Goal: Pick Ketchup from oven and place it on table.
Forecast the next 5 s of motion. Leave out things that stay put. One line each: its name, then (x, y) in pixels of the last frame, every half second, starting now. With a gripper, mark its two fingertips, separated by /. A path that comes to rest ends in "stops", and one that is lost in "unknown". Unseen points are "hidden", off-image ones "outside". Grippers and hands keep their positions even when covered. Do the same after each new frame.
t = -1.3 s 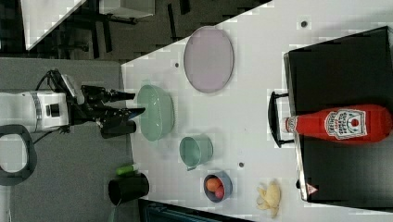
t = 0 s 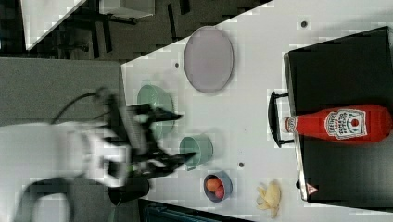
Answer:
red ketchup bottle: (343, 124) (343, 124) (344, 124) (347, 124) (335, 121) (242, 98) (198, 98) (181, 106) (217, 113) (246, 119) (246, 120)
black robot gripper: (183, 116)/(196, 153) (265, 103)/(275, 147) (322, 97)/(326, 143) (329, 101)/(330, 141) (321, 102)/(320, 136) (231, 85)/(237, 114) (190, 92)/(198, 113) (174, 107)/(183, 120) (208, 112)/(217, 127) (228, 112)/(238, 129) (191, 96)/(205, 115)

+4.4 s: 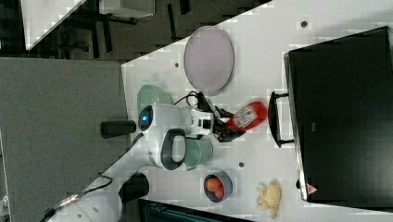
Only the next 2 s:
black robot gripper: (236, 115)/(245, 132) (198, 99)/(211, 118) (161, 83)/(178, 104) (136, 86)/(151, 111) (123, 99)/(132, 128)

